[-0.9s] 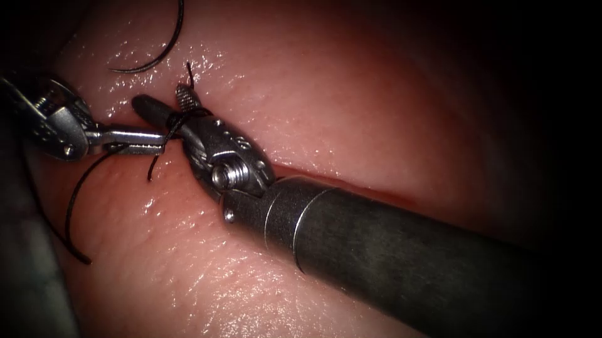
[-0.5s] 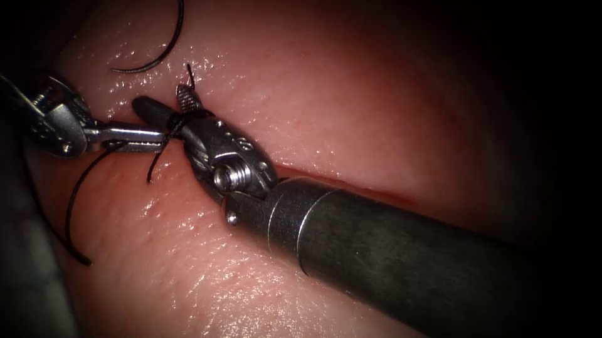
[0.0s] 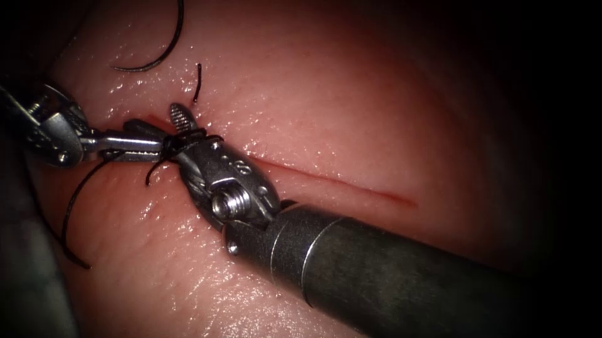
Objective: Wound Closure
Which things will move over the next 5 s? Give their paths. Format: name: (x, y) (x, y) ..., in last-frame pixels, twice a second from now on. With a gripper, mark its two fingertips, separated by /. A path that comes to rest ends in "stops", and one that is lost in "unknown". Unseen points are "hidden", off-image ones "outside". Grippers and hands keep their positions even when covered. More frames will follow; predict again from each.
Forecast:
black suture thread: (115, 157) (120, 155) (123, 145) (125, 140) (124, 143) (122, 138) (115, 134) (108, 131) (113, 117) (113, 108) (115, 101)
left gripper: (164, 146)/(161, 157) (168, 144)/(166, 154) (175, 129)/(173, 141) (182, 122)/(179, 136) (175, 128)/(172, 142) (169, 123)/(167, 136) (168, 97)/(167, 110) (171, 57)/(169, 69) (191, 1)/(189, 10) outside outside
right gripper: (126, 125)/(174, 105) (150, 126)/(199, 106) (163, 95)/(213, 79) (165, 76)/(210, 62) (205, 62)/(214, 59) (203, 66)/(213, 62) (184, 82)/(194, 79) (173, 111)/(183, 107) (164, 139)/(174, 135) (154, 152)/(165, 148) (126, 203)/(137, 199)

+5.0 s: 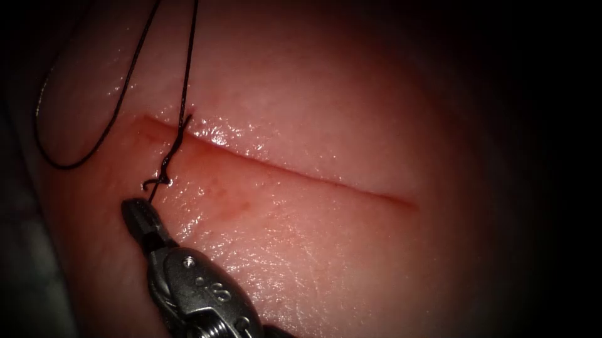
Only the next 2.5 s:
right gripper: (126, 203)/(137, 199) (120, 211)/(132, 207) (107, 220)/(120, 216) (70, 230)/(85, 227) (46, 236)/(60, 234) (46, 236)/(60, 234)

